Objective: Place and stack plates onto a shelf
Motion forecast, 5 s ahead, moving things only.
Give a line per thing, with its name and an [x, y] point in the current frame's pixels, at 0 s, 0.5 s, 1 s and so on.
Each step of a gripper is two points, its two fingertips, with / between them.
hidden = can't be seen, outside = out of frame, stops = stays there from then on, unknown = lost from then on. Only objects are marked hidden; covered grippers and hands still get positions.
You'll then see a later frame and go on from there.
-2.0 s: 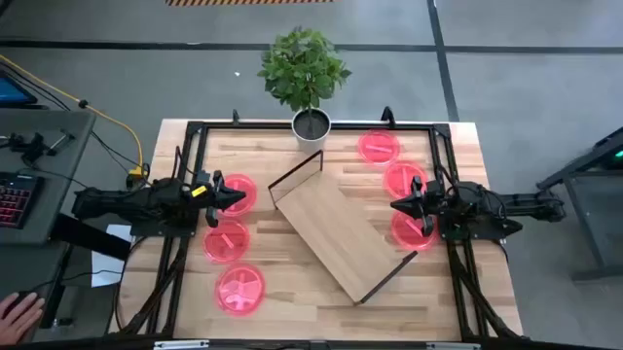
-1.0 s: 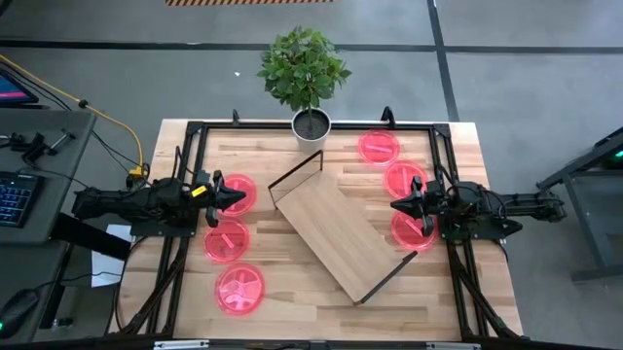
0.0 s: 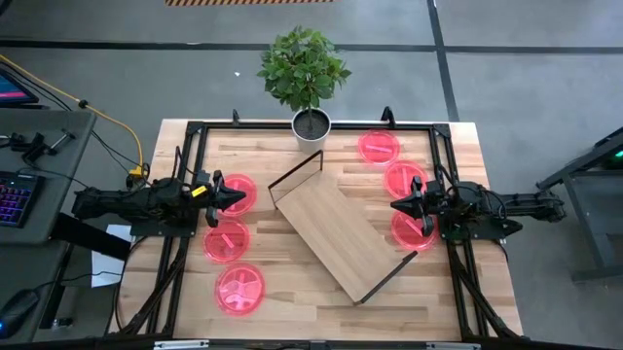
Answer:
pink translucent plate: [379, 148] [379, 148] [379, 148] [379, 148] [379, 148] [379, 148] [378, 148] [376, 148] [378, 140] [371, 169] [343, 193]
robot's right gripper: [392, 205]/[392, 205] [392, 205]/[392, 205] [421, 148]/[421, 148] [386, 134]/[387, 134] [395, 154]/[403, 157] [396, 148]/[403, 152] [392, 150]/[398, 154] [395, 153]/[395, 154] [398, 139]/[398, 139] [392, 159]/[392, 159] [362, 183]/[362, 183]

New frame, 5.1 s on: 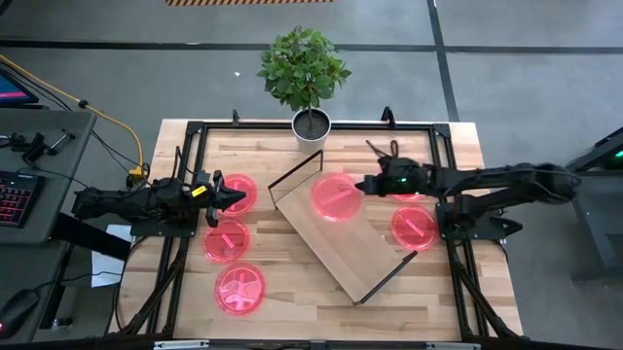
pink translucent plate: [337, 196] [319, 200] [319, 202] stops
robot's left gripper: [246, 195]/[246, 195] [246, 195]/[246, 195] [246, 195]/[246, 195] [246, 195]/[246, 195] [245, 193]/[245, 193] [236, 162]/[236, 163] [243, 167]/[249, 169] [238, 168]/[244, 172] [240, 171]/[244, 177] [240, 177]/[242, 181] [241, 173]/[241, 173]
robot's right gripper: [355, 186]/[355, 186] [339, 192]/[339, 192] [338, 193]/[338, 193] [331, 192]/[337, 192] [359, 171]/[365, 170] [375, 152]/[380, 151] stops

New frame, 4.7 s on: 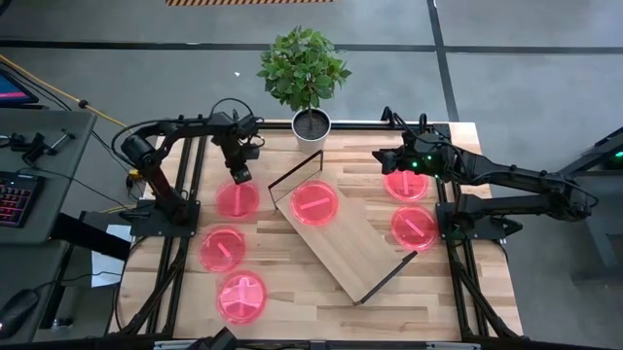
pink translucent plate: [237, 198] [250, 193] [250, 193] [251, 194] [251, 187] [250, 167] [249, 141] [281, 152] [315, 188] [324, 214] [315, 193]
robot's left gripper: [240, 179]/[241, 180] [241, 169]/[241, 169] [242, 170]/[245, 173] [241, 175]/[245, 179] [243, 180]/[244, 180] [235, 160]/[235, 160] [225, 138]/[225, 138] [245, 135]/[245, 135] [301, 189]/[301, 189] [301, 216]/[301, 216] [292, 202]/[292, 202]

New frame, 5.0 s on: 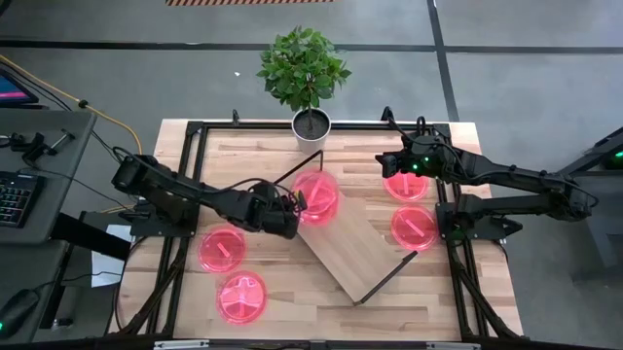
pink translucent plate: [314, 202] [315, 202] [326, 212] [332, 225] stops
pink translucent plate: [315, 193] [316, 198] [327, 210] [332, 224] stops
robot's left gripper: [292, 202]/[292, 202] [295, 205]/[295, 205] [304, 213]/[304, 213] [308, 223]/[308, 223] [309, 224]/[311, 224] [306, 223]/[313, 225] [300, 186]/[306, 191] [288, 160]/[292, 168] [289, 155]/[291, 162] [278, 140]/[281, 147] [278, 140]/[282, 147]
robot's right gripper: [376, 157]/[383, 154] [376, 156]/[383, 154] [377, 155]/[384, 153] [377, 155]/[384, 153] [377, 155]/[384, 153] [378, 154]/[385, 152] [374, 156]/[380, 155] [371, 156]/[376, 155] [370, 158]/[375, 157] [370, 158]/[375, 158] [390, 179]/[398, 180]

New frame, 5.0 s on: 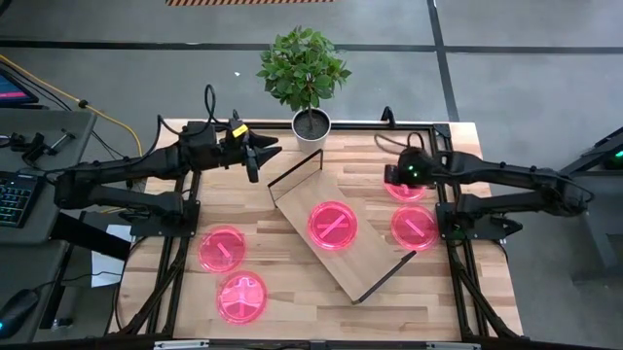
pink translucent plate: [406, 181] [406, 181] [406, 181] [406, 180] [402, 177] [394, 176] [389, 171] [388, 163] [354, 198] [342, 211] [337, 217]
robot's left gripper: [278, 140]/[282, 147] [279, 140]/[282, 147] [279, 140]/[282, 147] [279, 140]/[282, 147] [279, 140]/[282, 147] [278, 138]/[281, 145] [278, 134]/[281, 142] [277, 127]/[280, 135] stops
robot's right gripper: [390, 179]/[398, 180] [415, 188]/[425, 190] [420, 182]/[429, 185] [424, 185]/[433, 190] [412, 184]/[420, 189] [404, 183]/[411, 186] [406, 178]/[407, 178] [409, 163]/[409, 163] [374, 181]/[374, 181] [347, 204]/[347, 204] [349, 205]/[349, 205]

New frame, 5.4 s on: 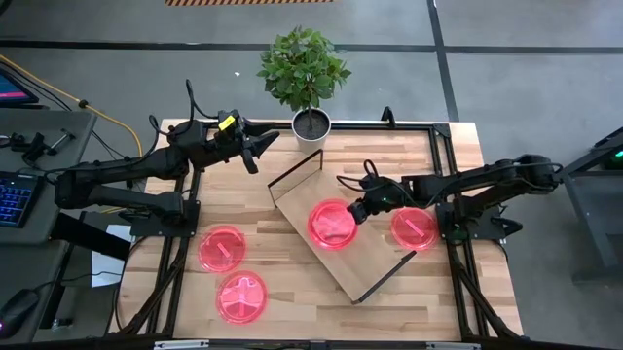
pink translucent plate: [222, 249] [222, 249] [222, 249] [222, 249] [222, 249] [222, 249] [222, 249] [218, 248] [222, 240] [239, 237] [302, 211]
robot's left gripper: [276, 123]/[279, 131] [276, 124]/[279, 132] [281, 140]/[283, 148] [252, 233]/[251, 240] [249, 240]/[247, 248] [240, 234]/[246, 237] [240, 234]/[247, 235] [239, 239]/[246, 239] [244, 233]/[245, 234] [252, 240]/[252, 240] [289, 225]/[289, 225]
robot's right gripper: [347, 209]/[350, 207] [352, 196]/[359, 190] [356, 171]/[362, 165] [356, 171]/[361, 165] [356, 171]/[362, 165] [357, 172]/[364, 167] [359, 175]/[365, 169] [359, 175]/[365, 169] [359, 175]/[366, 169] [359, 173]/[366, 167] [361, 166]/[368, 161]

